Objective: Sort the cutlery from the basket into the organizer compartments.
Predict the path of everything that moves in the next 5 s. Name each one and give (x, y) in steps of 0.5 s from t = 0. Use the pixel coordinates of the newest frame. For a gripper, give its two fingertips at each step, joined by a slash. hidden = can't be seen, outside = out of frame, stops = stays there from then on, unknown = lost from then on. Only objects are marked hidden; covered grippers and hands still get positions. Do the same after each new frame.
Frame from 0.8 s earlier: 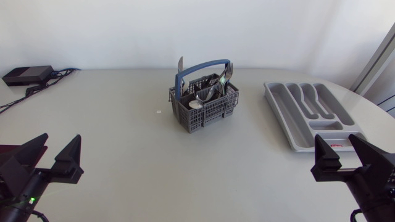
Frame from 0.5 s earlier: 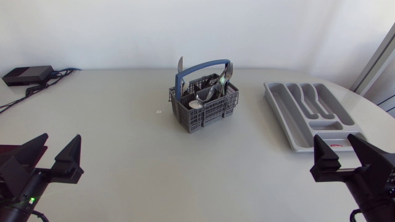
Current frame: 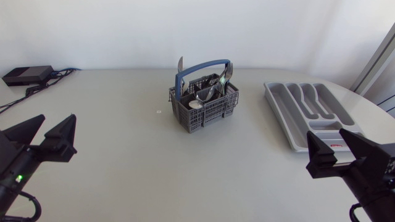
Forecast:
gray cutlery basket with blue handle: (204, 101) (204, 101) (204, 101) (203, 101) (199, 104) (187, 118) (179, 132) (179, 132) (181, 131) (187, 129) (191, 133)
large silver spoon: (199, 107) (199, 107) (199, 107) (198, 107) (194, 111) (181, 129) (172, 147) (172, 147) (172, 145) (169, 141) (167, 141)
robot's left gripper: (48, 120)/(81, 121) (97, 104)/(123, 107) (144, 97)/(163, 106) (170, 88)/(183, 95) (178, 93)/(181, 94) (156, 116)/(158, 118) (133, 125)/(143, 135) (124, 139)/(128, 145) (145, 147)/(145, 147) (153, 134)/(153, 134) (158, 129)/(158, 130)
robot's right gripper: (305, 133)/(340, 131) (287, 118)/(318, 116) (266, 131)/(291, 122) (254, 133)/(276, 123) (251, 135)/(272, 124) (252, 134)/(274, 122) (244, 138)/(265, 125) (231, 123)/(241, 119) (220, 113)/(221, 113) (222, 123)/(223, 123) (228, 140)/(228, 140)

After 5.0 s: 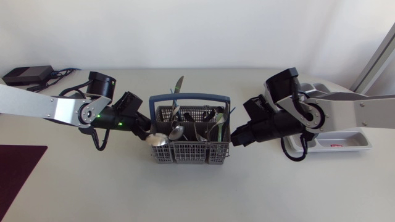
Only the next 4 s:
large silver spoon: (167, 141) (167, 141) (167, 141) (167, 141) (167, 141) (169, 140) (171, 135) (173, 134) (176, 134)
robot's left gripper: (158, 129)/(158, 130) (128, 116)/(136, 126) (129, 140)/(138, 165) (150, 137)/(152, 161) (161, 135)/(159, 152) (164, 134)/(162, 144) (165, 128)/(162, 138) (167, 119)/(162, 130) (166, 104)/(158, 119)
robot's right gripper: (228, 140)/(228, 140) (233, 137)/(241, 132) (231, 141)/(243, 134) (227, 146)/(239, 137) (230, 151)/(242, 142) (231, 154)/(243, 144) (232, 156)/(244, 146) (232, 160)/(244, 150) (228, 164)/(241, 149)

